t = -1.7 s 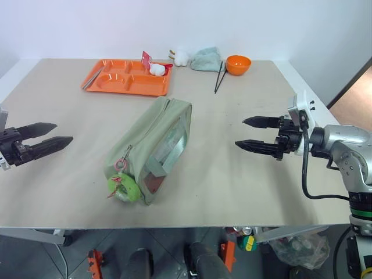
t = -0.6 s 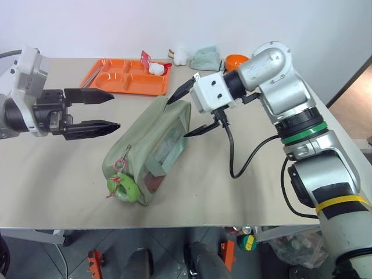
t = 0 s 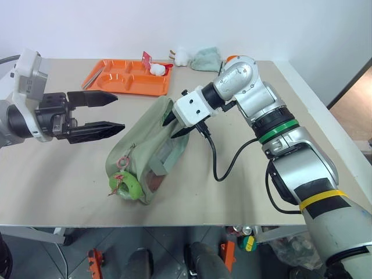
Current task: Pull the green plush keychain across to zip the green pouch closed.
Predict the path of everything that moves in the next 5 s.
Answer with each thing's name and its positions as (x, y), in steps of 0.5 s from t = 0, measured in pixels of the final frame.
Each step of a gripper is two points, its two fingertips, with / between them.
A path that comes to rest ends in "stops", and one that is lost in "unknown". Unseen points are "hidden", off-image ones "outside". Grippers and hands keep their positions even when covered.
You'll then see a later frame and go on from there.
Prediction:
green zip pouch: (150, 148) (160, 134) (171, 119) (173, 122) (173, 126) (177, 124) (175, 130) (173, 135) stops
green plush keychain: (126, 185) (129, 155) (133, 125) (123, 113) (119, 106) (123, 105) (121, 119) (117, 131) stops
left gripper: (119, 98)/(126, 126) (123, 98)/(130, 126) (127, 98)/(135, 125) (128, 97)/(136, 124) (123, 94)/(131, 122) (121, 94)/(130, 121) (120, 94)/(129, 121) (125, 94)/(132, 121) (138, 94)/(141, 123) (144, 96)/(146, 124) (142, 96)/(145, 124)
right gripper: (162, 126)/(170, 138) (175, 114)/(180, 123) (187, 102)/(189, 108) (187, 109)/(187, 113) (184, 114)/(184, 118) (187, 113)/(186, 118) (179, 107)/(178, 122) (193, 98)/(191, 122) (228, 103)/(223, 126) (231, 116)/(225, 138) (221, 123)/(217, 134)

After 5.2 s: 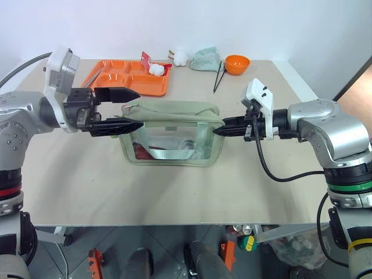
green zip pouch: (171, 133) (171, 134) (170, 135) (169, 135) (169, 135) (169, 135) (167, 135) stops
green plush keychain: (119, 128) (118, 131) (117, 131) (117, 131) (115, 125) (107, 113) (148, 97) (149, 100) (150, 103) stops
left gripper: (141, 95)/(144, 124) (103, 98)/(116, 109) (103, 114)/(116, 126) (105, 128)/(115, 139) (107, 123)/(112, 130) (105, 115)/(106, 116) (146, 98)/(149, 102) (128, 92)/(133, 102) (109, 85)/(118, 103) (114, 123)/(124, 140) (122, 135)/(126, 141)
right gripper: (214, 127)/(212, 131) (214, 128)/(212, 131) (214, 130)/(212, 134) (213, 133)/(211, 136) (213, 133)/(211, 136) (213, 132)/(211, 135) (210, 130)/(209, 134) (209, 130)/(207, 134) stops

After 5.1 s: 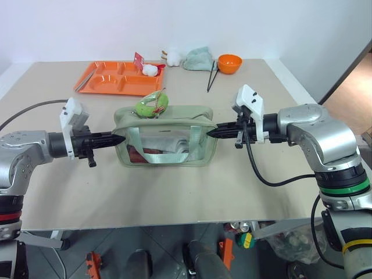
green zip pouch: (165, 135) (174, 136) (176, 137) (180, 137) (180, 137) (180, 137) (180, 136) (179, 133) (179, 132) (178, 133) (175, 133)
green plush keychain: (152, 105) (160, 105) (162, 106) (166, 106) (166, 107) (165, 107) (172, 102) (229, 83) (246, 96) (245, 127) (236, 131)
left gripper: (124, 136)/(126, 138) (133, 135)/(135, 137) (135, 135)/(137, 138) stops
right gripper: (208, 130)/(206, 134) (215, 124)/(208, 142) (239, 59)/(224, 78) (190, 74)/(174, 85) (174, 90)/(163, 101) (168, 96)/(164, 101) (176, 93)/(173, 96) (235, 72)/(233, 75) (247, 90)/(246, 92) (239, 124)/(239, 127) (234, 128)/(233, 131)

